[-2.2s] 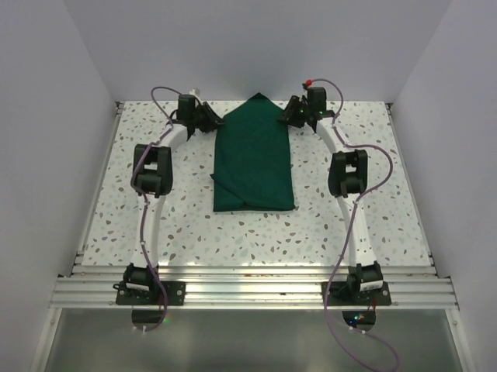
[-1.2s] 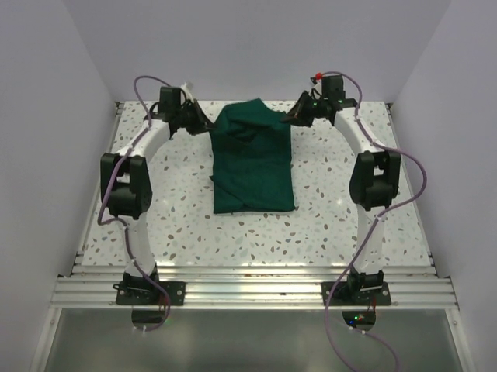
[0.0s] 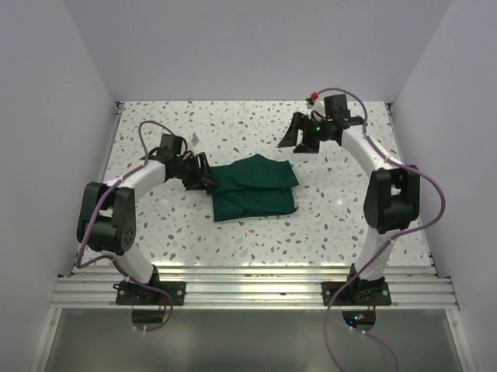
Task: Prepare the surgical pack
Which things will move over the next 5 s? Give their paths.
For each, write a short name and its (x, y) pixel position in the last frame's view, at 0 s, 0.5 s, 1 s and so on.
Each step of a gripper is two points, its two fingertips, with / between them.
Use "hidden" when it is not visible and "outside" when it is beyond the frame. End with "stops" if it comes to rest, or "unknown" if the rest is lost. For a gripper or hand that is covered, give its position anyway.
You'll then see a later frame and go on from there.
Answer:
green surgical drape: (254, 188) (254, 188) (254, 188) (253, 188) (252, 190) (252, 193) (253, 196) (253, 198) (251, 194) (248, 188) (243, 180)
robot's left gripper: (207, 187)/(218, 183) (202, 188)/(214, 184) (200, 195)/(213, 191) (200, 195)/(213, 191) (190, 181)/(204, 176) (193, 181)/(207, 175) (215, 183)/(222, 180) (210, 208)/(217, 206) (205, 186)/(224, 188) (222, 187)/(244, 196) (234, 182)/(254, 194)
robot's right gripper: (278, 147)/(292, 152) (249, 158)/(265, 158) (253, 162)/(268, 162) (247, 157)/(247, 157) (257, 165)/(257, 165) (269, 233)/(276, 233) (271, 191)/(280, 193) (281, 207)/(289, 210) (293, 225)/(299, 228) (275, 188)/(280, 192) (290, 182)/(304, 192)

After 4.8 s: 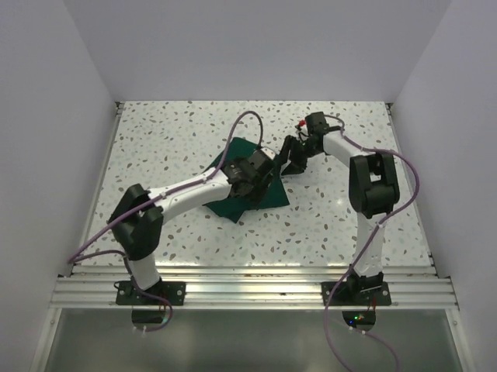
green surgical drape: (244, 180) (242, 180) (240, 180) stops
robot's left gripper: (234, 184)/(254, 194) (235, 184)/(252, 195) (242, 190)/(244, 191) (242, 186)/(244, 187) (245, 183)/(247, 185) (246, 184)/(248, 185) (249, 188)/(251, 189) (243, 178)/(257, 184) (246, 160)/(246, 160) (242, 174)/(242, 174) (220, 192)/(235, 192)
robot's right gripper: (273, 168)/(282, 174) (292, 194)/(307, 203) (282, 194)/(294, 202) (262, 189)/(262, 190) (238, 180)/(238, 180) (239, 169)/(239, 169) (259, 156)/(259, 156) (272, 173)/(272, 173) (240, 185)/(240, 185) (261, 209)/(261, 209) (283, 195)/(297, 199)

